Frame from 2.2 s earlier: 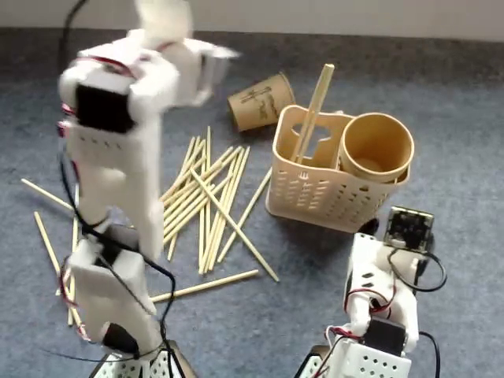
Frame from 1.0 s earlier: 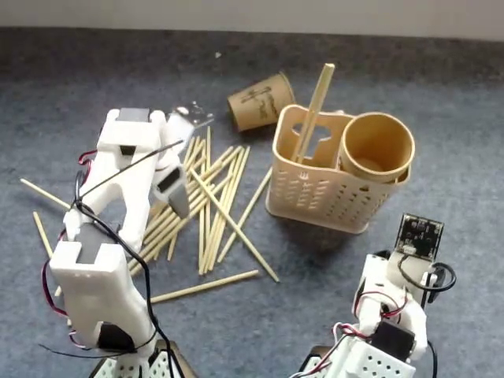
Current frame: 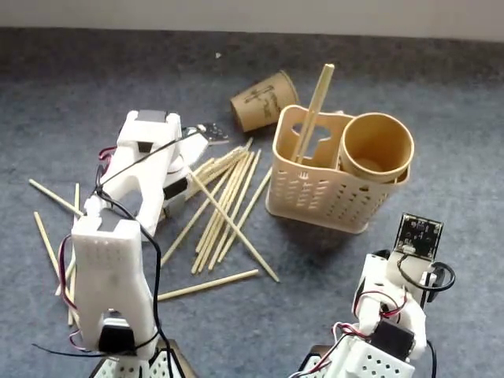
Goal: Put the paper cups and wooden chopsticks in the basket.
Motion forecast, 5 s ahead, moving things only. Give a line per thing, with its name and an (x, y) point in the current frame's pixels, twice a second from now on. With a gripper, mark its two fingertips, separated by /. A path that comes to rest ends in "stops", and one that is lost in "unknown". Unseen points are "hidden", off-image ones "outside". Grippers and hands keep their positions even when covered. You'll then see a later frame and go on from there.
wooden chopstick: (169, 195) (161, 146) (185, 117) (169, 150) hidden (174, 173) (165, 173) (155, 173) stops
wooden chopstick: (193, 185) (177, 140) (198, 157) (214, 172) stops
wooden chopstick: (189, 193) (175, 143) (203, 140) (240, 180) stops
wooden chopstick: (187, 189) (173, 140) (207, 108) (236, 142) hidden (254, 143) stops
wooden chopstick: (193, 187) (183, 130) (225, 89) (264, 59) (343, 47) (348, 71) (341, 96) (326, 117) (321, 126) (329, 131) (329, 131)
wooden chopstick: (185, 189) (180, 128) (214, 88) (244, 55) (315, 55) (337, 64) (351, 70) (346, 69) (324, 72) (324, 131) (324, 131)
wooden chopstick: (310, 122) (310, 122) (310, 122) (311, 122) (317, 126) (331, 133) (337, 135) stops
left gripper: (160, 206)/(169, 216) (156, 150)/(165, 157) (195, 114)/(205, 121) (248, 69)/(258, 76) (324, 57)/(337, 63) (326, 81)/(337, 88) (322, 102)/(332, 109) (313, 111)/(323, 119) (299, 110)/(311, 120) (280, 138)/(317, 165) (161, 126)/(187, 148)

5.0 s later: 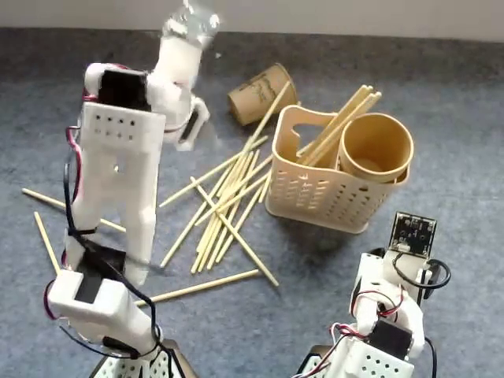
brown printed paper cup: (262, 95) (262, 95) (262, 95) (273, 97) (257, 91) (254, 90) hidden hidden (256, 91) stops
wooden chopstick: (235, 232) (235, 232) (233, 230) (187, 233) (187, 239) (184, 236) stops
wooden chopstick: (206, 202) (206, 202) (206, 202) (198, 187) (193, 191) (191, 193) hidden hidden (191, 193) stops
wooden chopstick: (213, 172) (213, 172) (213, 172) (205, 161) (199, 153) stops
wooden chopstick: (235, 209) (235, 209) (232, 209) (217, 193) (217, 192) (217, 192) hidden hidden (217, 192) stops
wooden chopstick: (244, 180) (244, 180) (244, 180) (291, 150) (293, 158) (293, 161) (293, 161) hidden (293, 161) stops
wooden chopstick: (254, 143) (254, 143) (254, 143) (248, 142) (233, 86) (235, 58) (278, 57) (319, 68) (331, 83) (335, 75) (325, 100)
wooden chopstick: (221, 212) (221, 212) (220, 212) (206, 167) (214, 111) (247, 66) (289, 53) (331, 57) (366, 54) (340, 87) (343, 100)
wooden chopstick: (227, 211) (227, 211) (225, 211) (211, 185) (213, 134) (239, 83) (310, 38) (346, 41) (335, 77) (335, 98) (328, 114)
left gripper: (161, 126)/(187, 148) (186, 163)/(216, 187) (209, 193)/(239, 216) (211, 167)/(220, 175) (201, 121)/(210, 129) (229, 80)/(239, 87) (301, 43)/(313, 48) (337, 53)/(350, 58) (324, 83)/(335, 90) (311, 96)/(324, 107) (287, 111)/(304, 124)

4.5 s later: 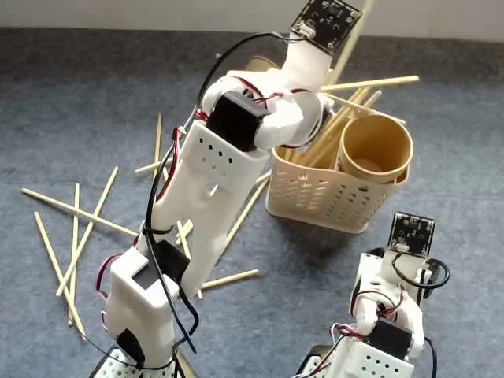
wooden chopstick: (335, 75) (325, 100) (315, 126) (315, 126) (315, 126) (316, 126) (317, 126) (319, 129) stops
wooden chopstick: (340, 87) (343, 100) (346, 113) (347, 116) (358, 112) (348, 120) (341, 127) (346, 128) (346, 126) stops
wooden chopstick: (335, 98) (328, 114) (321, 129) (321, 129) (321, 129) (321, 129) (322, 129) (323, 132) stops
left gripper: (311, 96)/(324, 107) (287, 111)/(304, 124) (264, 126)/(283, 140) (235, 126)/(246, 135) (264, 140)/(274, 148) (276, 133)/(287, 141) (285, 132)/(295, 140) (276, 154)/(285, 162) (282, 137)/(293, 145) (287, 149)/(306, 165) (292, 150)/(317, 170)

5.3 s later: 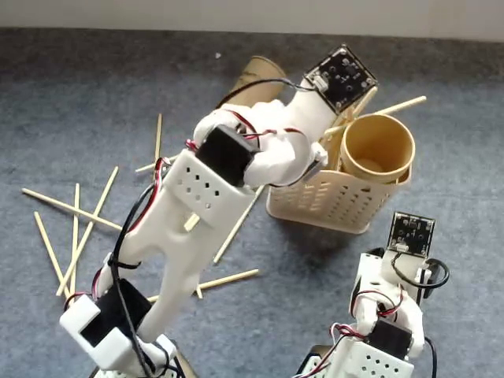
wooden chopstick: (182, 232) (182, 232) (182, 232) (182, 232) (182, 232) (182, 232) (182, 232) (182, 232) (182, 232) (176, 225) (169, 216)
wooden chopstick: (217, 192) (217, 192) hidden hidden hidden (217, 192) (217, 192) (217, 192) (217, 192) (214, 188) (210, 183)
wooden chopstick: (346, 124) (350, 129) (324, 100) (313, 88) (323, 103) (333, 119) (332, 129) (331, 134) stops
left gripper: (295, 142)/(321, 161) (304, 158)/(315, 167) (313, 134)/(323, 142) (315, 117)/(325, 125) (321, 116)/(332, 124) (326, 114)/(339, 123) (218, 113)/(233, 125) (140, 134)/(162, 150) (152, 190)/(185, 209) (163, 197)/(191, 213) (175, 191)/(193, 203)

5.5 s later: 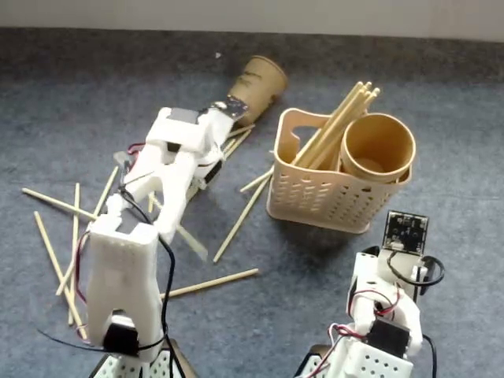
wooden chopstick: (161, 206) (154, 205) (146, 204) (146, 204) (146, 204) (146, 204) (146, 204) (146, 204) (146, 204) (146, 204) (162, 193)
wooden chopstick: (81, 213) (81, 213) (81, 213) (81, 213) (81, 213) (81, 213) (81, 213) (81, 213) (81, 213) (81, 213) (84, 188)
wooden chopstick: (61, 276) (61, 276) (61, 276) (61, 276) (61, 276) (61, 276) (61, 276) (61, 276) (61, 276) (61, 276) (71, 226)
wooden chopstick: (74, 254) (74, 254) (74, 254) (74, 254) (74, 254) (74, 254) (74, 254) (74, 254) (74, 254) (74, 254) (81, 210)
wooden chopstick: (87, 231) (87, 231) (87, 231) (87, 231) (87, 231) (87, 231) (87, 231) (87, 231) (87, 231) (87, 231) (90, 194)
wooden chopstick: (194, 187) (204, 148) (214, 109) (254, 118) (293, 127) (332, 135) stops
left gripper: (186, 186)/(194, 193) (189, 162)/(197, 169) (191, 138)/(200, 146) (239, 112)/(261, 123) (287, 85)/(322, 100) (335, 59)/(383, 77) (193, 157)/(242, 178) (51, 256)/(102, 278) (40, 268)/(84, 283) (57, 264)/(91, 276) (66, 222)/(91, 232)

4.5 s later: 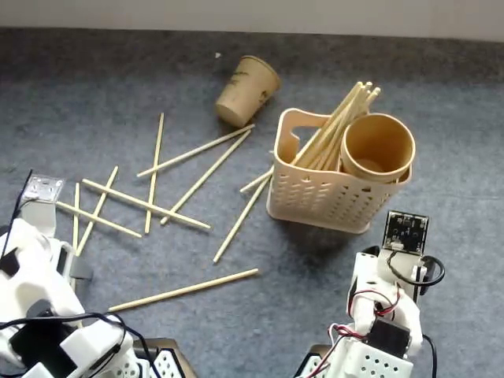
wooden chopstick: (146, 204) (162, 193) (178, 182) (199, 177) (224, 181) stops
wooden chopstick: (81, 213) (84, 188) (87, 162) (87, 147) stops
wooden chopstick: (61, 276) (71, 226) (82, 176) (140, 122) (256, 72) (315, 66) (351, 63) (353, 63) hidden (276, 136) (276, 136)
wooden chopstick: (74, 254) (81, 210) (89, 165) (139, 116) (244, 69) (304, 68) (340, 69) (339, 71) hidden (287, 120) (287, 120)
wooden chopstick: (87, 231) (90, 194) (92, 157) (141, 113) (248, 67) (308, 67) (343, 69) (331, 92) (315, 124) stops
left gripper: (57, 264)/(91, 276) (66, 222)/(91, 232) (75, 181)/(91, 189) (130, 134)/(141, 141) (244, 88)/(256, 94) (312, 69)/(325, 75) (352, 61)/(365, 66) (345, 64)/(372, 72) (320, 65)/(369, 76) (228, 105)/(272, 120) (130, 156)/(164, 176)

